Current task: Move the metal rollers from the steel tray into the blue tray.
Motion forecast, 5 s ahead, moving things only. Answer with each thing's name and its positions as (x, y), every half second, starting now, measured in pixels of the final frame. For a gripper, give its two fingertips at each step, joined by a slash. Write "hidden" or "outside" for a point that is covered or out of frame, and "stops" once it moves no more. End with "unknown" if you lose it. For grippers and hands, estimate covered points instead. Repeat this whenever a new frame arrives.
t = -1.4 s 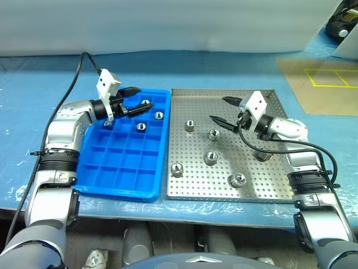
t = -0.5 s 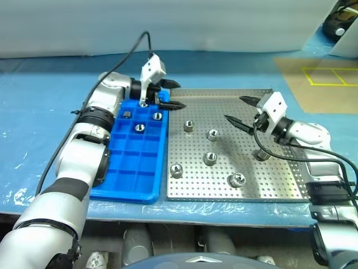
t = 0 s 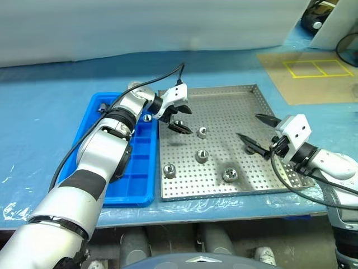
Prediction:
metal roller: (178, 125) (177, 126) (175, 127) (173, 128) (164, 127) (159, 127) (157, 128) (165, 127) (168, 126) (166, 126) (159, 129)
metal roller: (202, 132) (201, 132) (199, 131) (197, 129) (195, 130) (195, 130) (196, 130) (203, 131) (206, 132) (204, 131) (196, 129)
metal roller: (202, 156) (201, 155) (199, 154) (197, 151) (195, 153) (195, 154) (196, 154) (202, 155) (205, 154) (202, 154) (196, 152)
metal roller: (230, 175) (228, 173) (226, 171) (223, 168) (222, 170) (223, 170) (223, 170) (229, 173) (231, 174) (229, 173) (222, 170)
left gripper: (192, 113)/(193, 133) (187, 117)/(189, 135) (183, 121)/(184, 137) (177, 127)/(180, 137) (172, 126)/(173, 134) (171, 123)/(171, 127) (174, 109)/(173, 112) (166, 103)/(166, 108) (165, 110)/(166, 122) (170, 116)/(168, 131) (166, 123)/(161, 140)
right gripper: (255, 115)/(236, 133) (247, 122)/(231, 142) (239, 128)/(226, 151) (233, 133)/(222, 157) (230, 128)/(218, 152) (227, 127)/(215, 150) (221, 127)/(210, 150) (212, 127)/(203, 150) (209, 129)/(200, 152) (209, 131)/(200, 154) (211, 135)/(201, 158)

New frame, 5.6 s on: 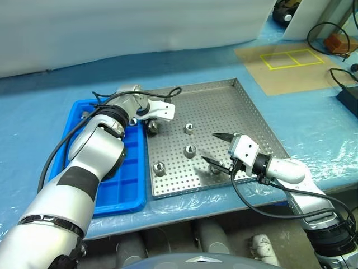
metal roller: (153, 127) (147, 125) (149, 123) (162, 109) (141, 104) (114, 115) (105, 137) (101, 147) (103, 152) hidden hidden
metal roller: (159, 169) (154, 168) (155, 168) (162, 168) (170, 167) (178, 165) (182, 164) (182, 164) (183, 164) (177, 164) (169, 164)
metal roller: (189, 129) (183, 128) (185, 128) (195, 129) (200, 130) hidden (221, 133) (220, 133) (221, 133) (214, 132) (205, 129)
metal roller: (190, 151) (185, 150) (185, 151) (194, 152) (204, 154) (212, 156) (216, 156) (217, 156) (218, 157) (211, 155) (201, 152)
metal roller: (216, 168) (210, 165) (211, 166) (221, 170) (231, 173) (239, 178) (242, 179) (242, 179) (244, 180) (238, 176) (229, 171)
left gripper: (157, 123)/(153, 135) (152, 122)/(148, 133) (153, 120)/(151, 131) (168, 103)/(167, 114) (146, 98)/(146, 108) (117, 110)/(119, 119) (108, 132)/(111, 140) (102, 142)/(106, 149) (107, 108)/(117, 121) (150, 110)/(151, 126) (179, 138)/(171, 153)
right gripper: (212, 134)/(201, 156) (212, 132)/(201, 154) (211, 131)/(200, 153) (207, 122)/(197, 145) (191, 109)/(185, 135) (169, 108)/(168, 135) (158, 111)/(159, 138) (159, 113)/(160, 140) (164, 112)/(164, 138) (197, 115)/(191, 140) (220, 125)/(209, 147)

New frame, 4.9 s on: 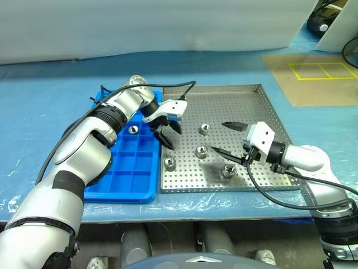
metal roller: hidden (87, 166) hidden hidden hidden hidden hidden hidden (92, 161) (98, 157) (103, 153)
metal roller: (169, 164) (168, 164) (167, 164) (161, 165) (160, 164) (160, 164) (165, 154) (165, 128) (129, 114) (124, 125) (118, 135)
metal roller: (205, 129) (204, 129) (201, 129) (193, 129) (192, 128) (192, 129) (196, 129) (201, 130) hidden hidden (222, 134)
metal roller: (201, 152) (200, 152) (198, 152) (191, 151) (190, 151) (190, 151) (194, 152) (199, 153) (207, 155) (211, 155) (216, 156)
metal roller: (229, 171) (228, 171) (225, 170) (218, 168) (216, 168) (217, 168) (220, 170) (225, 173) (234, 177) (237, 178) (240, 180)
left gripper: (181, 133)/(174, 149) (171, 155)/(159, 170) (176, 156)/(166, 171) (166, 159)/(157, 171) (166, 159)/(156, 170) (166, 159)/(156, 170) (170, 149)/(163, 159) (168, 122)/(166, 133) (128, 108)/(132, 118) (124, 120)/(128, 128) (120, 132)/(123, 138)
right gripper: (221, 124)/(210, 147) (216, 127)/(205, 150) (214, 129)/(202, 151) (213, 128)/(202, 151) (212, 128)/(201, 150) (212, 128)/(201, 150) (209, 124)/(200, 147) (201, 109)/(194, 133) (172, 109)/(171, 136) (163, 112)/(163, 138) (153, 115)/(156, 141)

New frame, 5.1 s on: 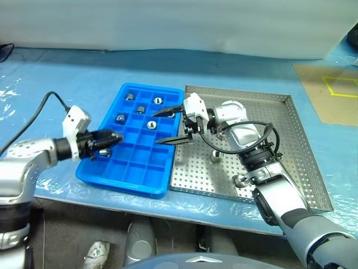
metal roller: (105, 152) (100, 154) (101, 154) (101, 154) hidden (83, 168) (82, 169) (81, 169) (82, 170) hidden (95, 160)
metal roller: (117, 137) (120, 137) (126, 138) (128, 138) hidden (107, 147) (106, 148) (106, 148) (106, 148) (106, 148) (117, 142)
metal roller: (222, 134) hidden hidden hidden (205, 130) (200, 129) (198, 128) (197, 128) (195, 122) (172, 94) (124, 110)
metal roller: (216, 156) (213, 155) (213, 155) (209, 154) (201, 152) (197, 151) (196, 151) (196, 151) (197, 152) (197, 153) (208, 155)
metal roller: (241, 180) (238, 178) (239, 178) (235, 176) (227, 172) (224, 170) (223, 170) (223, 170) (225, 171) (224, 172) (234, 178)
left gripper: (119, 134)/(123, 140) (121, 133)/(125, 139) (122, 121)/(130, 131) (157, 91)/(165, 105) (197, 109)/(202, 123) (202, 120)/(207, 134) (201, 125)/(204, 137) (198, 124)/(200, 134) (195, 119)/(199, 128) (172, 90)/(175, 101) (124, 107)/(127, 118)
right gripper: (152, 115)/(155, 142) (160, 115)/(161, 142) (164, 114)/(165, 140) (194, 103)/(189, 127) (228, 103)/(216, 124) (241, 110)/(226, 131) (244, 111)/(228, 131) (242, 108)/(226, 128) (235, 106)/(220, 127) (217, 99)/(205, 122) (176, 99)/(173, 124)

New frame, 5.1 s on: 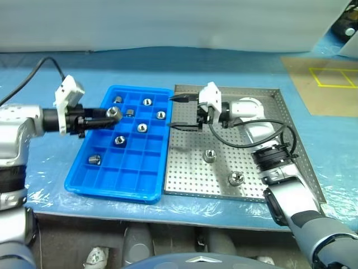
metal roller: (95, 160) (101, 153) (100, 154) (100, 154) (102, 152) (93, 159) hidden hidden (92, 161) (92, 160) (98, 155)
metal roller: (120, 141) (127, 137) (126, 137) (126, 137) (127, 137) (117, 141) (114, 143) hidden hidden (117, 142) (123, 139)
metal roller: (114, 114) (114, 147) (112, 169) (113, 175) (115, 175) (107, 180) (105, 182) (105, 182) (105, 182) (106, 181) (112, 177)
metal roller: (210, 156) (215, 156) (213, 156) (213, 156) (214, 155) (206, 153) (203, 152) (204, 152) (207, 150) (186, 134) (156, 131)
metal roller: (236, 179) (240, 180) (239, 179) (239, 179) (239, 178) (231, 174) (228, 173) (229, 173) (229, 173) (230, 174) hidden
left gripper: (115, 111)/(118, 121) (112, 144)/(116, 154) (108, 166)/(113, 177) (105, 156)/(114, 170) (111, 117)/(122, 133) (173, 119)/(176, 141) (174, 125)/(176, 146) (172, 130)/(174, 151) (170, 132)/(172, 154) (148, 118)/(153, 140) (123, 115)/(132, 136)
right gripper: (168, 99)/(167, 124) (158, 105)/(157, 131) (159, 106)/(159, 131) (161, 106)/(161, 131) (171, 103)/(169, 128) (209, 108)/(203, 129) (207, 126)/(200, 148) (201, 138)/(196, 156) (197, 143)/(194, 154) (175, 126)/(174, 140) (142, 124)/(144, 139)

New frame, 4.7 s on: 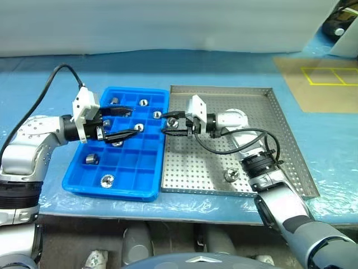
metal roller: (92, 159) (102, 153) (101, 153) (101, 153) (100, 154) hidden hidden hidden hidden hidden hidden
metal roller: (117, 142) (127, 137) (127, 137) (126, 137) hidden hidden hidden hidden hidden hidden hidden
metal roller: (107, 181) (115, 175) (115, 174) (114, 174) (114, 173) hidden (103, 183) stops
metal roller: (172, 123) (144, 136) (142, 143) (139, 150) (138, 156) (128, 161) (124, 163) stops
metal roller: (232, 175) hidden hidden hidden (238, 178) (228, 173) (225, 171) (226, 172) (226, 172) (226, 171) (225, 166)
left gripper: (134, 110)/(140, 131) (115, 118)/(127, 139) (131, 117)/(140, 139) (147, 116)/(153, 138) (175, 117)/(177, 141) (193, 126)/(193, 150) (198, 133)/(196, 157) (194, 136)/(193, 160) (192, 136)/(191, 160) (191, 136)/(191, 159) (188, 134)/(189, 157)
right gripper: (161, 115)/(161, 131) (130, 130)/(132, 144) (149, 123)/(148, 140) (167, 116)/(164, 135) (200, 108)/(195, 128) (226, 132)/(219, 154) (228, 152)/(221, 174) (224, 159)/(218, 180) (225, 160)/(219, 178) (224, 161)/(219, 176) (222, 157)/(218, 170)

